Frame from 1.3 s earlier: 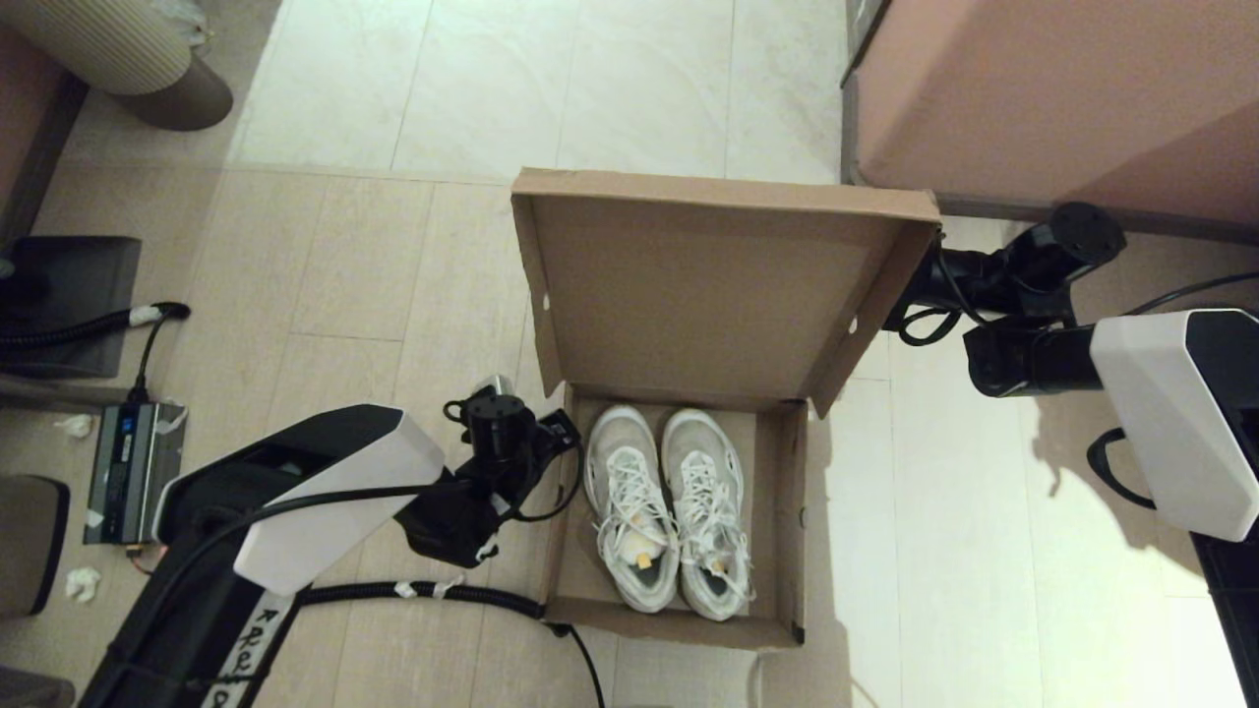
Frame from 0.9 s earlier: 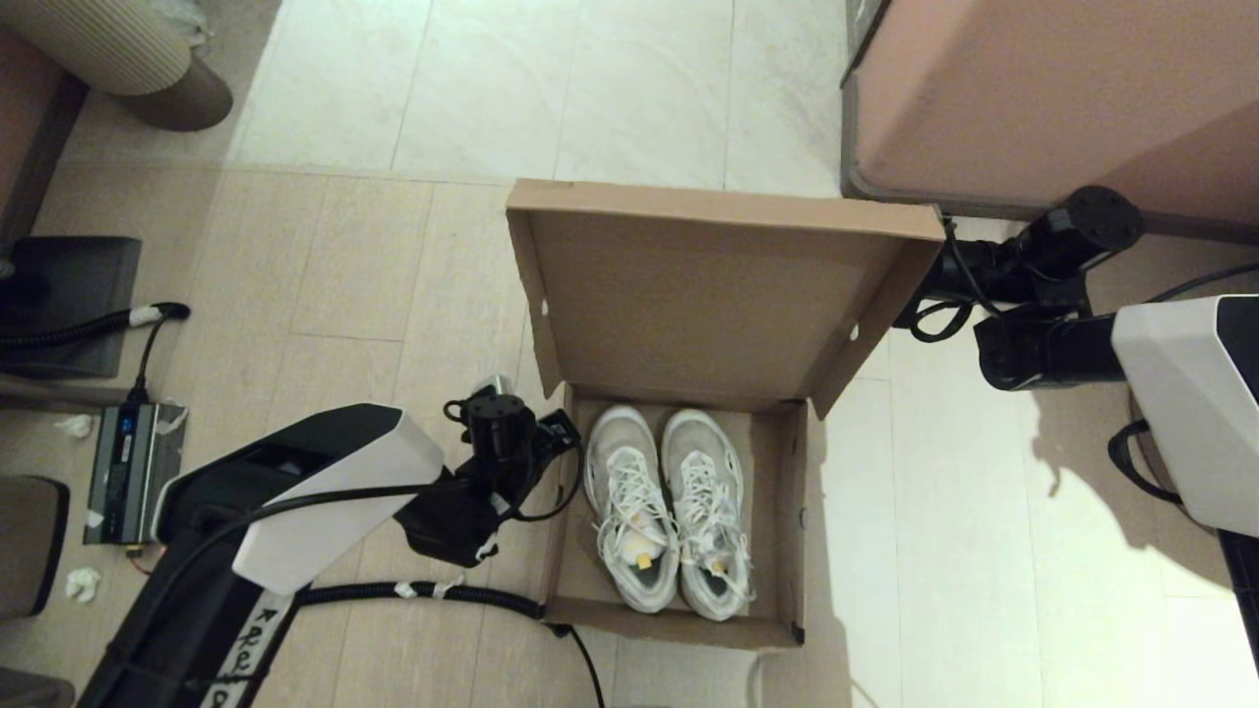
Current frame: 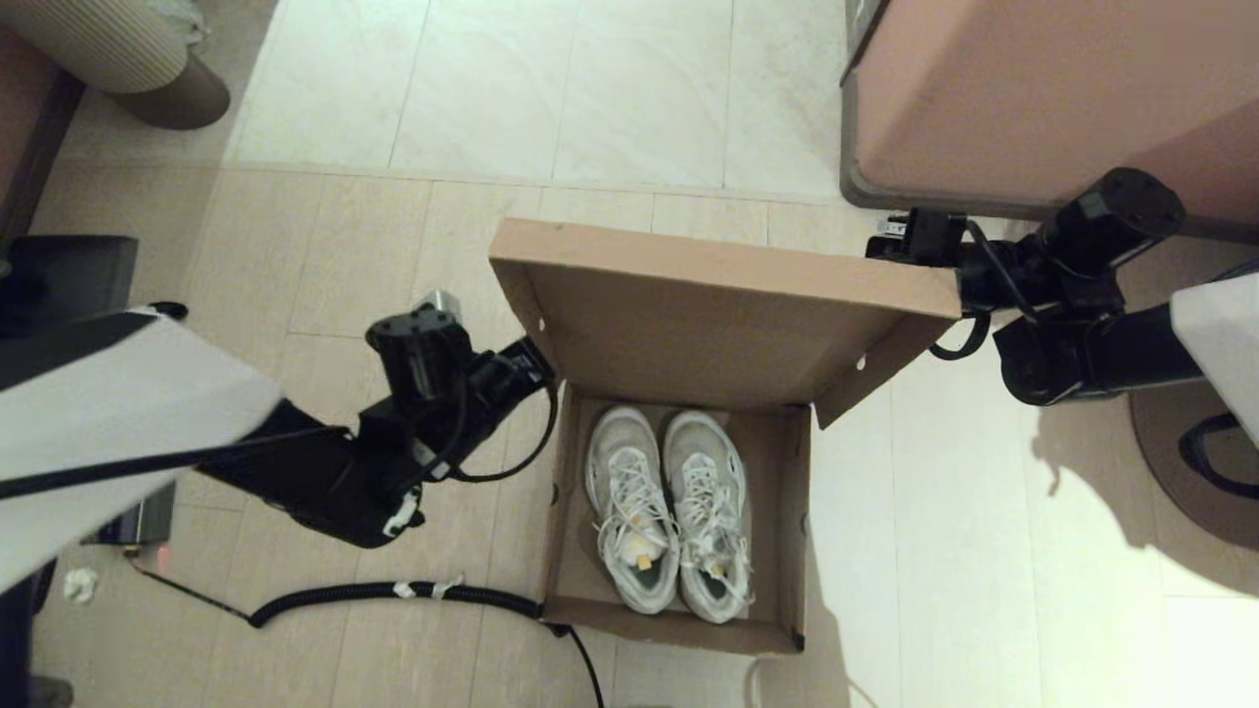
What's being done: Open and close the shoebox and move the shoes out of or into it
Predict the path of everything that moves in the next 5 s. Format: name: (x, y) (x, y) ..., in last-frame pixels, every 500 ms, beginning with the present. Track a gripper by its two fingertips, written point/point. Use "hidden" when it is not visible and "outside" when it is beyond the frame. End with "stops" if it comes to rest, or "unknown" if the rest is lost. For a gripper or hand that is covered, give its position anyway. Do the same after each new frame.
brown cardboard shoebox: (702, 419) (701, 446) (687, 464) (679, 489) (671, 513) stops
robot's left gripper: (536, 356)/(539, 355) (484, 310)/(486, 309) (410, 388)/(412, 387) (489, 344)/(491, 343) (545, 391)/(548, 390) (578, 403)/(581, 402) (511, 403)/(514, 403) (199, 400)/(202, 398) (99, 609)/(104, 608) outside outside
robot's right gripper: (823, 269)/(822, 273) (830, 277)/(829, 281) (825, 286)/(824, 290) (817, 335)/(816, 339) (816, 306)/(815, 310) (826, 258)/(825, 261) (834, 331)/(835, 333) (1068, 337)/(1071, 338) outside outside outside

